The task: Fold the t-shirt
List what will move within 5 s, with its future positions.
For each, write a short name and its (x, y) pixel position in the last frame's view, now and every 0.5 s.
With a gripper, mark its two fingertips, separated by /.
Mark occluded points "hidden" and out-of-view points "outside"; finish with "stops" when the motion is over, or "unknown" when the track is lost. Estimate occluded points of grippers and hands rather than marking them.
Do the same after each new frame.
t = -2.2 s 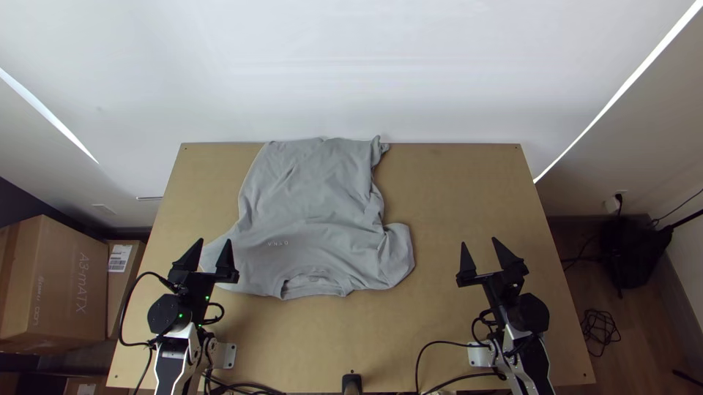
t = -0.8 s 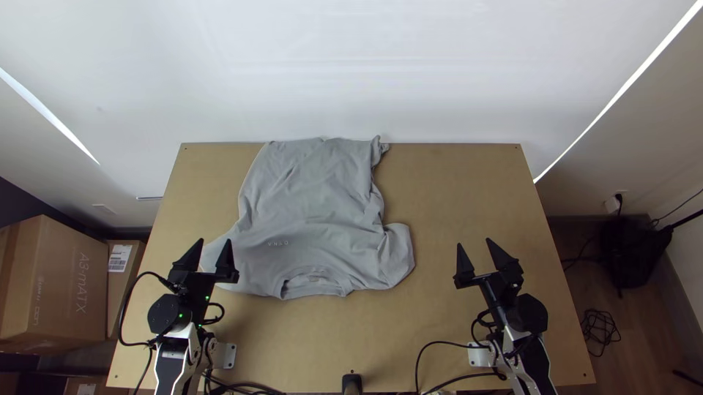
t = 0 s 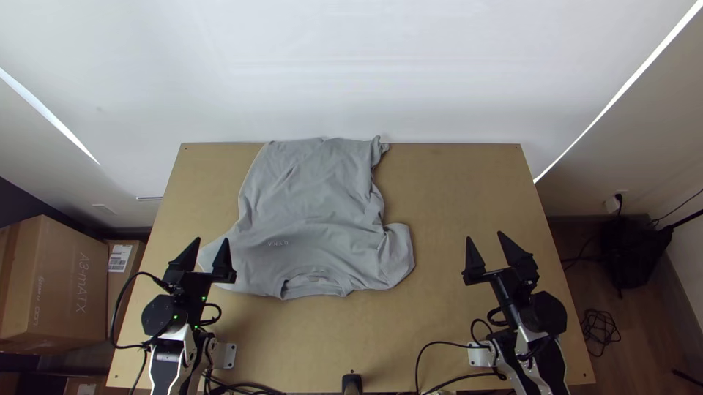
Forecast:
grey t-shirt: (312, 223) (312, 223) (312, 223) (312, 223) (312, 223) (312, 223) (323, 220) (335, 218) (356, 217) (382, 220) (394, 222)
robot's left gripper: (203, 237)/(235, 240) (185, 216)/(220, 216) (159, 226)/(195, 217) (137, 253)/(174, 239) (134, 264)/(172, 248) (128, 257)/(167, 241) (129, 255)/(167, 239) (127, 246)/(165, 230) (135, 236)/(171, 221) (149, 228)/(183, 213) (168, 210)/(201, 200)
robot's right gripper: (466, 236)/(499, 230) (438, 210)/(471, 200) (364, 222)/(394, 206) (303, 266)/(328, 246) (272, 283)/(302, 275) (259, 301)/(289, 294) (260, 299)/(290, 291) (330, 277)/(358, 274) (408, 257)/(433, 262) (452, 258)/(477, 268) (468, 256)/(496, 266)

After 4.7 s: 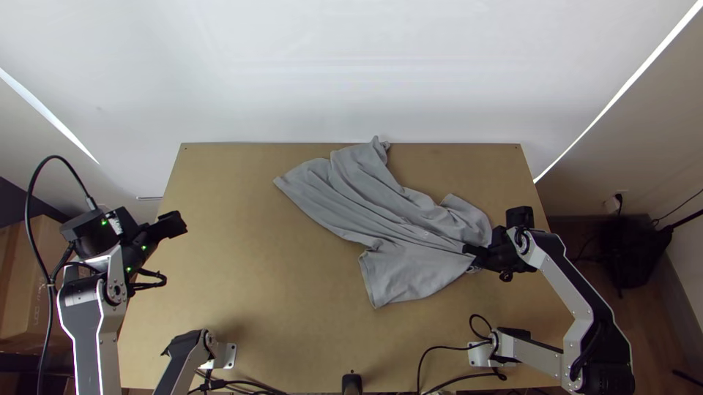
robot's left gripper: (153, 225)/(187, 212) (195, 202)/(226, 194) (234, 184)/(260, 178) (261, 180)/(286, 175) (275, 189)/(299, 186) (275, 188)/(299, 186) (259, 176)/(284, 172) (255, 178)/(281, 173) stops
robot's right gripper: (460, 258)/(487, 267) (472, 245)/(500, 255) (472, 236)/(500, 246) (481, 210)/(504, 229) (482, 211)/(504, 231) (480, 213)/(506, 228) (463, 258)/(491, 232) (443, 308)/(448, 273) (440, 294)/(448, 263) (437, 288)/(446, 257) (434, 290)/(442, 260)

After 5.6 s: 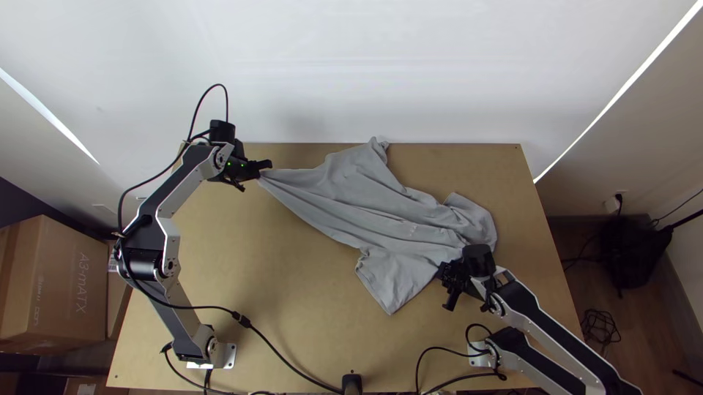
grey t-shirt: (386, 221) (375, 205) (368, 177) (360, 137) (341, 113) (341, 252) (345, 294) (350, 289) (355, 260) (358, 231) (358, 224)
robot's left gripper: (248, 180)/(273, 174) (231, 170)/(257, 162) (201, 137)/(231, 129) (132, 72)/(175, 63) outside/(39, 49) outside/(3, 142) (163, 205)/(202, 204) (213, 199)/(243, 196) (234, 172)/(259, 169) (244, 152)/(267, 148) (243, 150)/(267, 145)
robot's right gripper: (431, 282)/(443, 254) (424, 235)/(451, 216) (443, 167)/(475, 166) (476, 59)/(513, 65) (624, 41)/(660, 49) (675, 120)/(696, 118) (463, 181)/(493, 185) (439, 176)/(465, 184) (435, 157)/(458, 166) (430, 136)/(452, 145) (431, 132)/(453, 141)

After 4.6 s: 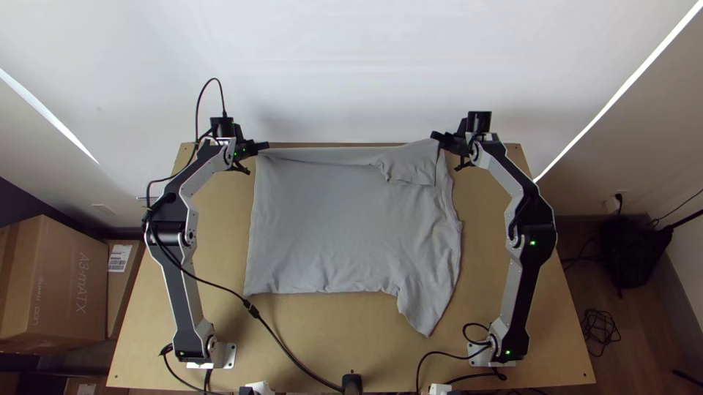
robot's left gripper: (244, 150)/(268, 145) (243, 153)/(267, 148) (236, 145)/(261, 140) (217, 143)/(245, 138) (204, 163)/(235, 159) (200, 173)/(231, 169) (200, 174)/(231, 169) (200, 174)/(231, 169) (213, 213)/(243, 212) (227, 275)/(252, 285) (235, 289)/(257, 305)
robot's right gripper: (430, 133)/(452, 142) (431, 133)/(453, 143) (434, 134)/(456, 144) (455, 128)/(481, 140) (469, 201)/(496, 217) (455, 251)/(482, 265) (449, 262)/(475, 274) (441, 262)/(467, 272) (442, 257)/(468, 268) stops

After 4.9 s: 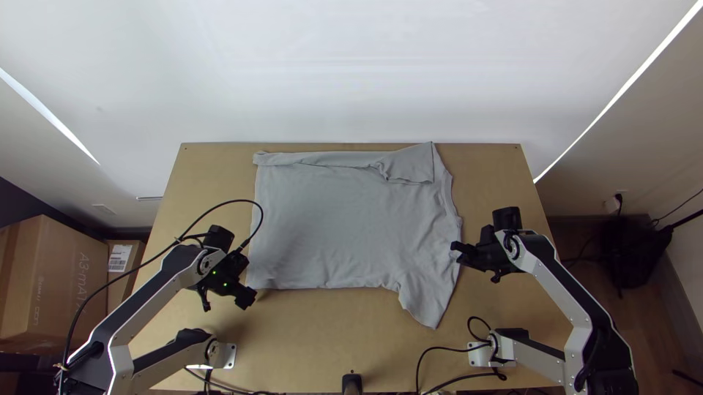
grey t-shirt: (358, 227) (359, 227) (360, 226) (360, 211) (355, 173) (360, 131) (369, 170) (377, 209) (367, 245) (353, 279) (348, 281)
robot's left gripper: (233, 290)/(256, 306) (240, 285)/(262, 301) (245, 277)/(267, 295) (229, 251)/(256, 260) (200, 172)/(234, 173) (135, 90)/(180, 85) (38, 38)/(96, 26) outside (102, 165)/(151, 161) (202, 212)/(235, 212) (219, 201)/(248, 199)
robot's right gripper: (444, 254)/(470, 265) (444, 258)/(470, 269) (450, 256)/(475, 269) (461, 229)/(486, 241) (482, 154)/(509, 166) (519, 50)/(551, 63) outside/(639, 15) outside (523, 137)/(548, 146) (455, 193)/(479, 202) (445, 180)/(468, 191)

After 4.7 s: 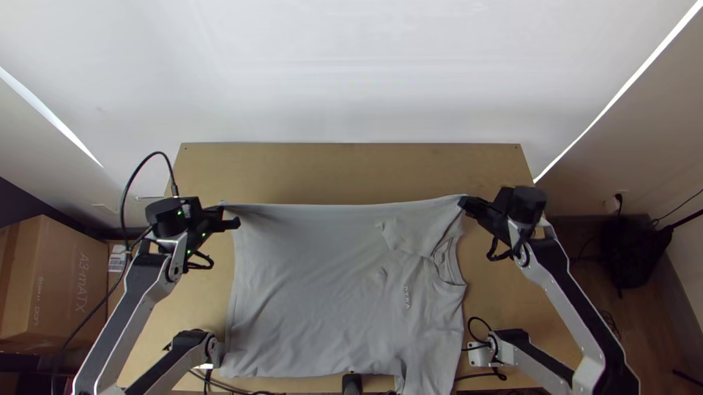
grey t-shirt: (347, 293) (349, 274) (351, 254) (354, 235) (354, 236) (354, 238) (354, 242) stops
robot's left gripper: (210, 208)/(241, 207) (224, 194)/(252, 191) (235, 175)/(260, 172) (238, 162)/(263, 159) (238, 164)/(263, 161) (235, 178)/(260, 174) (233, 186)/(258, 181) (236, 199)/(262, 195) (231, 198)/(257, 193) (212, 202)/(240, 195) (202, 204)/(232, 198)
robot's right gripper: (452, 190)/(475, 201) (441, 175)/(464, 186) (435, 156)/(457, 166) (433, 140)/(454, 150) (433, 146)/(454, 157) (437, 151)/(459, 162) (436, 165)/(459, 176) (436, 178)/(460, 188) (443, 186)/(467, 198) (465, 198)/(491, 213) (454, 258)/(482, 270)

